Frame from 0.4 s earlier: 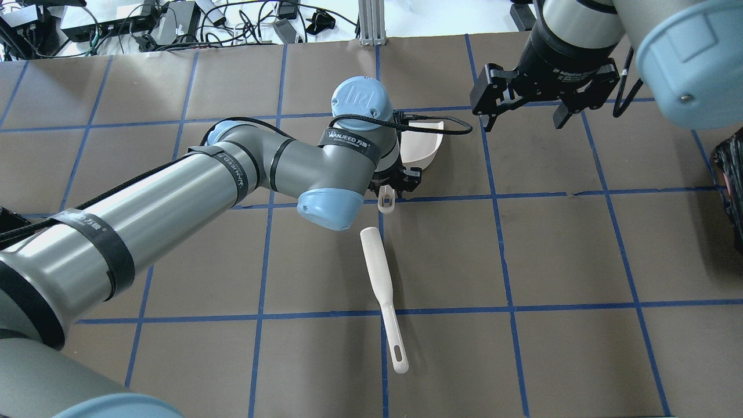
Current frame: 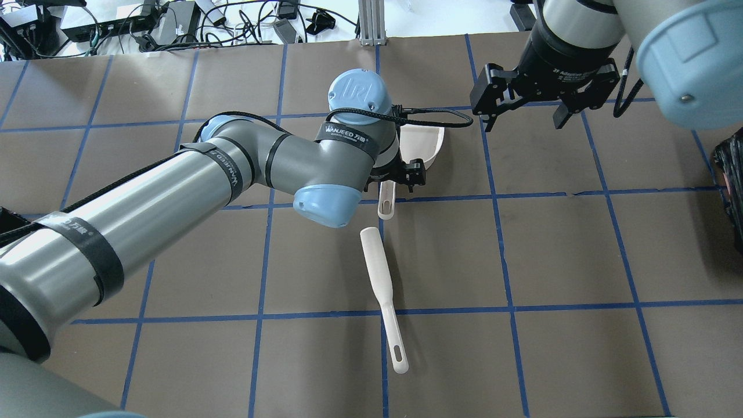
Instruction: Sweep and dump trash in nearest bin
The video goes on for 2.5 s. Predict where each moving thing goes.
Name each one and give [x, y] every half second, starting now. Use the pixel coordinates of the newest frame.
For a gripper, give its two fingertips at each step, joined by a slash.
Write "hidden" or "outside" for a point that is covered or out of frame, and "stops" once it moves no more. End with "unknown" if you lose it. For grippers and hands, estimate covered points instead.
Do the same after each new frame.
robot's left gripper: [367, 183]/[410, 183] [320, 155]/[365, 152] [217, 115]/[265, 113] [144, 119]/[198, 116] [142, 147]/[199, 141] [159, 154]/[218, 150]

